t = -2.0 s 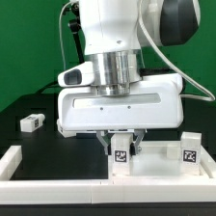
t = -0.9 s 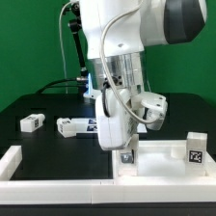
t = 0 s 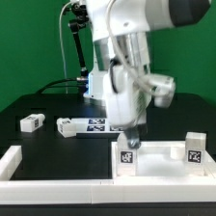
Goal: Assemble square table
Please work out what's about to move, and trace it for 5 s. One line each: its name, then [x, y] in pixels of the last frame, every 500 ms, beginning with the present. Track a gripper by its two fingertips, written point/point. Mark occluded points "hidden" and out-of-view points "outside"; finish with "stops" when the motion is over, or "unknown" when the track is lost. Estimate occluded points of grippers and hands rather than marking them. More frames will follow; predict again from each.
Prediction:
white square tabletop: [161, 163] [161, 163] [161, 163] [161, 163] [161, 163] [161, 163] [161, 163] [160, 163] [160, 162] [159, 162] [154, 161]
white table leg: [195, 156] [195, 156] [195, 156] [195, 156] [195, 156] [195, 156] [195, 156] [195, 155] [195, 155] [195, 155] [191, 151]
gripper: [140, 137]/[135, 149] [162, 124]/[164, 136] [159, 124]/[162, 136] [157, 126]/[162, 142] [154, 139]/[156, 148] [155, 139]/[156, 148] [139, 144]/[145, 154] [140, 145]/[145, 154] [140, 149]/[141, 150] [139, 149]/[140, 150] [132, 148]/[133, 149]

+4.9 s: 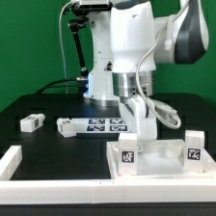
white square tabletop: [158, 162] [138, 157] [136, 156] [134, 154] [124, 151] [130, 155] [119, 154] [130, 158] [149, 160] [162, 162] [161, 163]
white table leg: [128, 157] [136, 152] [151, 149] [165, 141] [162, 134] [169, 132] [156, 130] [161, 130] [164, 131] hidden hidden
white table leg: [194, 154] [179, 138] [174, 132] [154, 126] hidden hidden hidden hidden [116, 131] [124, 133] [124, 134]
gripper: [138, 149]/[138, 150] [105, 148]/[107, 149] [99, 151]/[101, 152] [96, 155]/[99, 155] [90, 159]/[93, 158] [114, 170]/[116, 169] [116, 171]/[117, 170] [146, 177]/[145, 176] [156, 177]/[156, 176] [176, 178]/[175, 177] [176, 182]/[172, 175]

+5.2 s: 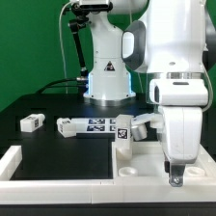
gripper: [176, 184]/[171, 174] [176, 184]/[170, 173] [142, 133]/[143, 128] [123, 118]/[139, 116] [85, 109]/[113, 106] [75, 112]/[106, 109] [74, 122]/[100, 116] [75, 126]/[100, 119] [56, 114]/[81, 107] [53, 122]/[77, 117] [54, 127]/[78, 121]

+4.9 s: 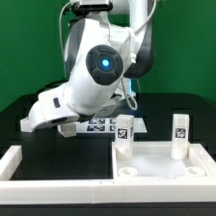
white table leg: [66, 127] [67, 127] [68, 127] [70, 117] [76, 93] [98, 77] [114, 69] [126, 80] [168, 92] [173, 98] [197, 114]
gripper: [52, 126]/[76, 121] [55, 130]/[79, 124] [62, 128]/[73, 126] [62, 127]/[73, 125] [71, 87]/[83, 85] [80, 84]/[92, 81] [105, 67]/[119, 66] [124, 82]/[138, 81] [171, 88]/[188, 87] [161, 95]/[177, 94] [187, 109]/[204, 106]

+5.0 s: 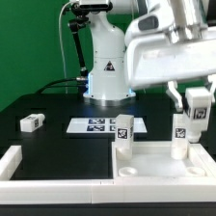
white table leg: [197, 114] [197, 124] [197, 135] [198, 141] [198, 148] [197, 153] stops
gripper: [187, 109]/[204, 106] [182, 114]/[199, 111] [186, 129]/[203, 127] [189, 137]/[206, 135] [190, 144]/[207, 141] [189, 148]/[206, 146] [184, 149]/[210, 146] [178, 150]/[214, 145] [176, 131]/[214, 125] [177, 132]/[214, 125] [179, 139]/outside

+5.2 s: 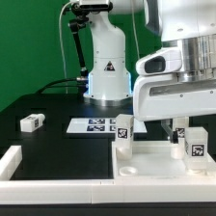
gripper: [180, 143]/outside [188, 141]/[207, 140] [188, 142]/[203, 144] [194, 141]/[203, 147] [185, 142]/outside [179, 147]/outside [189, 148]/[208, 147] [193, 146]/[208, 149] [195, 147]/[205, 153] [186, 146]/outside [182, 149]/outside

